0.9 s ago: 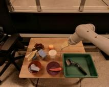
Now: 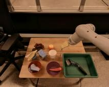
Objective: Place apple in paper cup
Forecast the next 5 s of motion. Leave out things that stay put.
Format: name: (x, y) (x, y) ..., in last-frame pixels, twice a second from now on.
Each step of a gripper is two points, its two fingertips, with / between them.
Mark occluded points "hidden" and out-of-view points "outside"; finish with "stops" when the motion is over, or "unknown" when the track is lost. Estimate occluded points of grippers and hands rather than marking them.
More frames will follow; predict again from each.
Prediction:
robot's right gripper: (63, 48)/(73, 44) (63, 48)/(73, 44) (63, 48)/(73, 44) (62, 45)/(72, 43) (59, 41)/(70, 42) (59, 41)/(69, 42) (54, 42)/(64, 42) (46, 46)/(55, 45) (45, 45)/(55, 44) (46, 45)/(55, 44) (47, 46)/(56, 45)

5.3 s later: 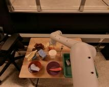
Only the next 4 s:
orange-red apple: (51, 47) (51, 47) (54, 44) (58, 45) (58, 49) (53, 50) (52, 50) (52, 51) (51, 52)
robot's right gripper: (47, 47)/(56, 46) (50, 47)/(54, 47) (54, 43)/(54, 43) (60, 45)/(60, 45) (58, 49)/(61, 49) (54, 49)/(54, 49) (51, 49)/(55, 49) (48, 49)/(56, 49) (48, 49)/(56, 49)

